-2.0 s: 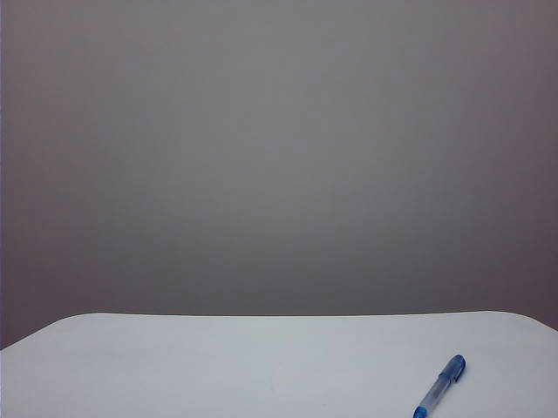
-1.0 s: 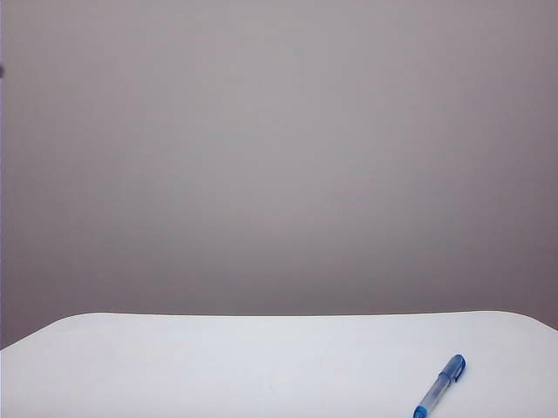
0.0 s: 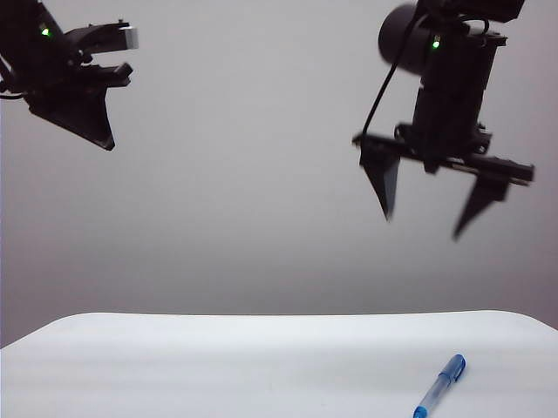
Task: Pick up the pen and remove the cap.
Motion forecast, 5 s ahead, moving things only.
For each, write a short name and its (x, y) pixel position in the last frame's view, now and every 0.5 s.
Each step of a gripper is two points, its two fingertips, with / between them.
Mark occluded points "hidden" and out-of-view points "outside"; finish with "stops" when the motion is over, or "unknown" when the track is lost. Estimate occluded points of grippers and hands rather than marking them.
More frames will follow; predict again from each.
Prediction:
blue pen: (439, 388) (439, 388) (439, 388) (432, 387) (411, 365) (336, 123) (292, 3) (263, 3) (261, 3) stops
clear blue pen cap: (452, 369) (452, 369) (452, 369) (444, 367) (417, 342) (326, 98) hidden hidden hidden hidden hidden
robot's left gripper: (112, 147)/(112, 147) (127, 145)/(128, 145) (128, 142)/(129, 142) (129, 141)/(130, 141) (130, 136)/(149, 134) (200, 71)/(214, 33) (235, 6)/outside outside outside outside outside
robot's right gripper: (389, 218)/(450, 237) (419, 336)/(511, 348) (398, 365)/(473, 384) (428, 399)/(449, 405) (411, 377)/(415, 378) (328, 114)/(330, 116) outside outside outside outside outside

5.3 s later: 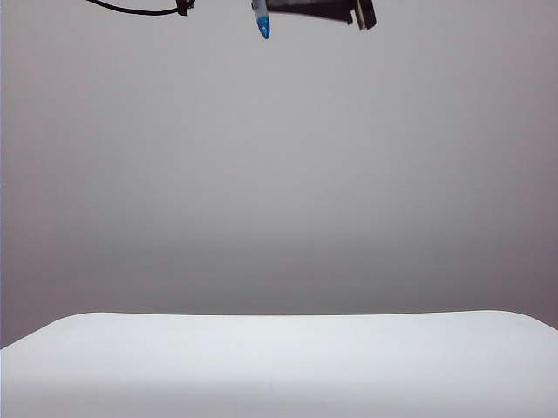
blue pen: (260, 5) (264, 5) (270, 23) (289, 67) (360, 163) (414, 262) (435, 325) (434, 348) (434, 370) (442, 383) (450, 384)
clear blue pen cap: hidden hidden hidden hidden (175, 130) (138, 295) (139, 358) (167, 374) (177, 382) (181, 386) (181, 386)
robot's left gripper: outside outside outside outside (184, 153)/(189, 151) (161, 308)/(167, 307) (155, 347)/(164, 347) (136, 342)/(190, 341) (135, 344)/(188, 343) (135, 347)/(188, 344) (134, 221)/(141, 220)
robot's right gripper: outside outside (245, 4)/(248, 8) (262, 67)/(264, 71) (350, 173)/(353, 174) (404, 264)/(408, 264) (431, 364)/(435, 364) (425, 369)/(429, 368) (418, 366)/(432, 364) (412, 366)/(442, 361) (416, 289)/(417, 289)

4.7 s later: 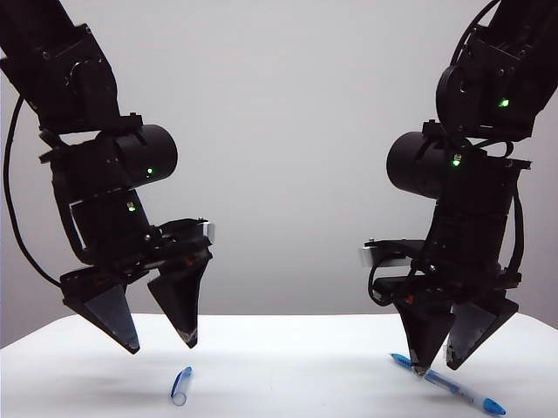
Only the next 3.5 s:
robot's left gripper: (136, 349)/(189, 343) (125, 159)/(128, 158) outside outside outside outside outside outside
robot's right gripper: (413, 367)/(444, 361) (416, 241)/(416, 241) (476, 77)/(476, 77) outside outside outside outside outside

